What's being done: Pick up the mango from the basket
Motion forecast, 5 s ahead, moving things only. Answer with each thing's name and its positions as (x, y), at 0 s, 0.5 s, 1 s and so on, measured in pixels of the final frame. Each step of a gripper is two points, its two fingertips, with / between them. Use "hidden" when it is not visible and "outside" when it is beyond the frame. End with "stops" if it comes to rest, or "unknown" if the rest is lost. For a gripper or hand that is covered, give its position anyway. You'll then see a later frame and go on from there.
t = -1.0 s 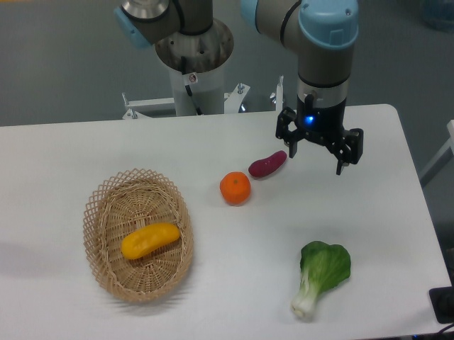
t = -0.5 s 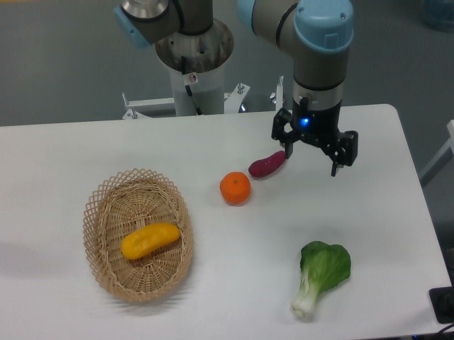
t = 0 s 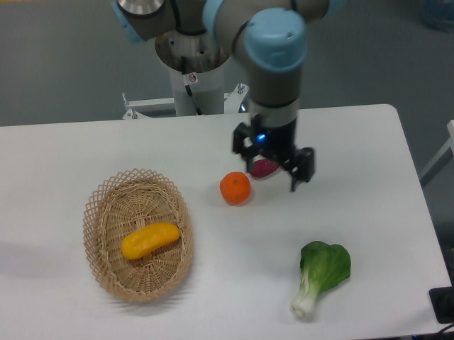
yellow mango: (150, 240) (150, 240) (150, 240) (150, 240) (150, 240) (149, 238) (147, 237) (183, 229) (238, 218) (293, 207) (307, 199)
gripper: (295, 184)/(254, 167) (223, 213)/(186, 193) (169, 228)/(144, 201) (156, 244)/(134, 215) (157, 251)/(136, 223) (155, 250)/(137, 227) (151, 244)/(141, 231) (163, 239)/(151, 226) (226, 232)/(209, 221) (308, 213)/(289, 203) (330, 198)/(311, 188)

